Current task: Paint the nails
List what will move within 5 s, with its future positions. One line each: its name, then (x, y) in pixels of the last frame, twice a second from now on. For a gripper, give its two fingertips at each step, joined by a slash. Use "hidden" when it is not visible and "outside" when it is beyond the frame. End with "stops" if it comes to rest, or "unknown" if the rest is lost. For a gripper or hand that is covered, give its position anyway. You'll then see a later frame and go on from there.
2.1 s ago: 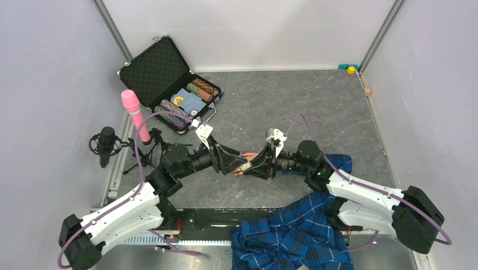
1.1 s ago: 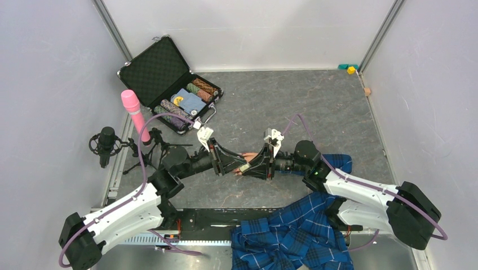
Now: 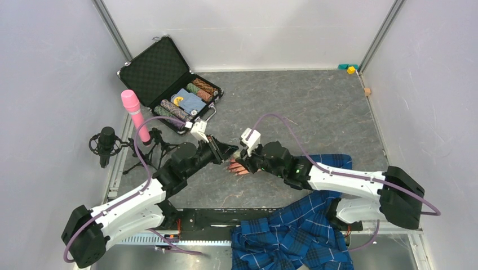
pale nail polish bottle: (238, 154) hidden (252, 138) (247, 147) (243, 156) (242, 161) (241, 164) (241, 164) (240, 163) (240, 162) (237, 158)
white cap with brush: (233, 151) hidden (248, 130) (242, 140) (239, 149) (238, 156) (238, 159) (237, 159) (237, 158) (235, 157) (233, 154)
robot's left gripper: (237, 147)/(238, 147) (234, 145)/(236, 145) (227, 148)/(240, 146) (224, 149)/(238, 153) (234, 152)/(241, 158) (237, 153)/(242, 157) (238, 154)/(242, 157) (240, 156)/(242, 157) (239, 155)/(240, 156) (237, 154)/(238, 155) (235, 151)/(236, 151)
robot's right gripper: (237, 157)/(240, 153) (236, 154)/(240, 150) (249, 140)/(253, 137) (249, 146)/(252, 142) (239, 165)/(240, 161) (239, 169)/(239, 164) (239, 168)/(239, 164) (239, 168)/(239, 164) (239, 167)/(239, 163) (238, 166)/(239, 161) (235, 161)/(238, 157)

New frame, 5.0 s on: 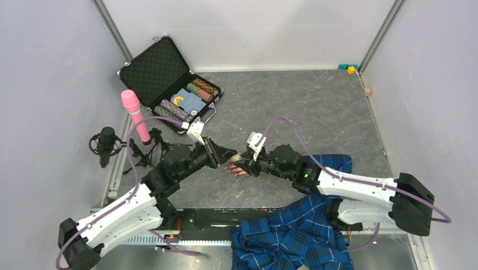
pale nail polish bottle: (237, 158) (235, 157) (245, 149) (244, 154) (239, 164) (239, 164) (239, 161) (237, 159) (237, 157) (241, 158) (247, 163)
white cap with brush: (232, 154) (230, 152) (240, 142) (238, 148) (235, 158) (235, 159) (235, 156) (232, 153) (232, 152) (230, 152) (226, 154)
robot's left gripper: (234, 150)/(236, 150) (232, 150)/(235, 150) (218, 146)/(231, 147) (224, 151)/(237, 156) (232, 151)/(238, 156) (235, 154)/(239, 157) (238, 154)/(238, 154) (235, 151)/(236, 151) (235, 150)/(236, 149) (229, 150)/(230, 150) (226, 150)/(227, 149)
robot's right gripper: (235, 160)/(237, 156) (235, 158)/(238, 154) (245, 151)/(249, 148) (239, 161)/(241, 157) (236, 170)/(237, 165) (236, 169)/(237, 165) (237, 165)/(238, 160) (236, 160)/(239, 156) (237, 158)/(241, 155) (245, 155)/(249, 152) (247, 158)/(251, 155)

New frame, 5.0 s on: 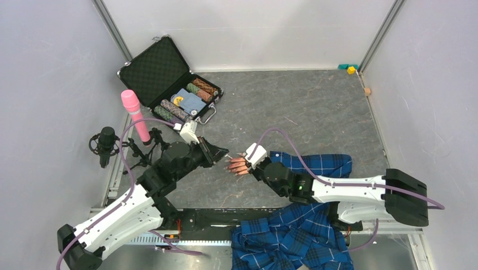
robot's right gripper: (246, 160)/(250, 156) (240, 169)/(243, 165) (240, 170)/(242, 165) (240, 169)/(242, 165) (240, 169)/(242, 164) (239, 168)/(241, 164) (238, 167)/(241, 163) (239, 165)/(242, 161) (241, 162)/(244, 158) (243, 163)/(246, 159) (241, 168)/(243, 164)

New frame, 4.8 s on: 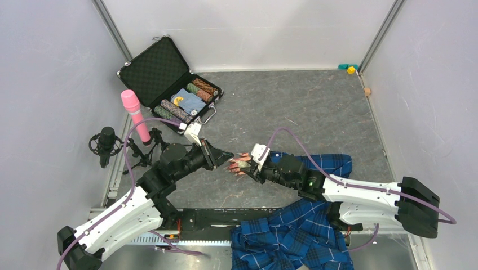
pale nail polish bottle: (243, 164) (243, 166) (243, 166) (242, 166) (241, 166) (241, 167) (253, 163) (266, 154) stops
white cap with brush: (231, 157) (231, 157) (231, 157) (231, 157) (230, 157) (228, 155) (223, 159) (221, 166) stops
robot's left gripper: (231, 153)/(232, 153) (231, 153)/(232, 153) (232, 154)/(233, 154) (232, 154)/(233, 154) (232, 154)/(233, 154) (231, 152)/(231, 152) (220, 157)/(221, 157) (220, 162)/(221, 162) stops
robot's right gripper: (241, 168)/(243, 163) (241, 170)/(243, 165) (241, 169)/(243, 165) (240, 169)/(242, 165) (239, 171)/(241, 166) (238, 171)/(240, 167) (254, 165)/(257, 161) (264, 158)/(268, 155) stops

